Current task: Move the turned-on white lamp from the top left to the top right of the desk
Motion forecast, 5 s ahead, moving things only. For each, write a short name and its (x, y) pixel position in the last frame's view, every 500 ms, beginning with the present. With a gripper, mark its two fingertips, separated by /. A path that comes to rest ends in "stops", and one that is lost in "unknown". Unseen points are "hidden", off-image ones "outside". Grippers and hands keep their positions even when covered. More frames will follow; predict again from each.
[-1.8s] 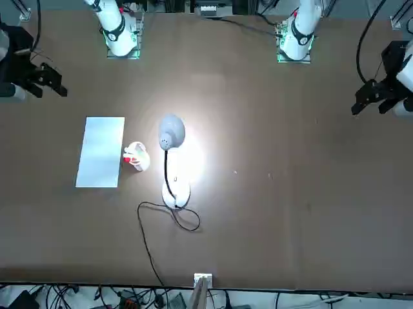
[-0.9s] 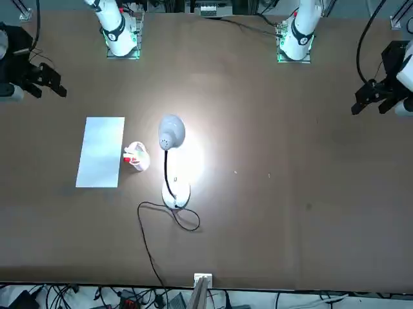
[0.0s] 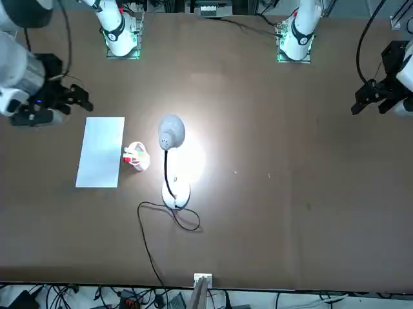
white gooseneck desk lamp: (174, 162) (174, 162) (174, 162) (174, 162) (174, 162) (174, 162) (174, 162) (166, 165) (132, 178) (99, 191) (62, 187)
left gripper: (91, 110)/(68, 113) (141, 109)/(118, 110) (166, 119)/(143, 117) (171, 132)/(148, 129) (177, 142)/(156, 140) (177, 144)/(156, 143) (177, 146)/(157, 146) (167, 152)/(149, 152) (126, 173)/(111, 166) (85, 193)/(74, 180) outside

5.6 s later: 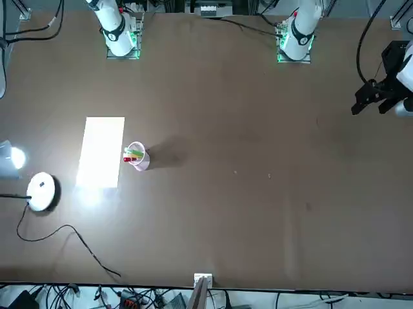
white gooseneck desk lamp: (14, 176) (12, 176) (16, 176) (28, 176) (34, 176) (34, 177) (35, 179) (34, 178) (35, 178) (38, 178) (41, 178)
left gripper: outside outside outside (9, 183)/(6, 169) (10, 183)/(7, 168) (11, 183)/(8, 169) (12, 184)/(9, 169) (12, 183)/(9, 169) (14, 183)/(10, 168) (20, 181)/(17, 166) (24, 180)/(20, 165)

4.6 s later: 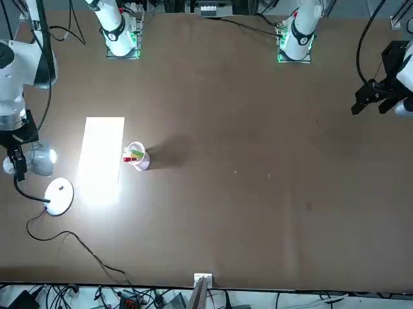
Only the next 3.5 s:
left gripper: (21, 180)/(18, 165) (25, 180)/(21, 165) (25, 181)/(21, 162) (23, 181)/(17, 162) outside (46, 109)/(35, 113) (67, 102)/(61, 99) (74, 104)/(69, 94)

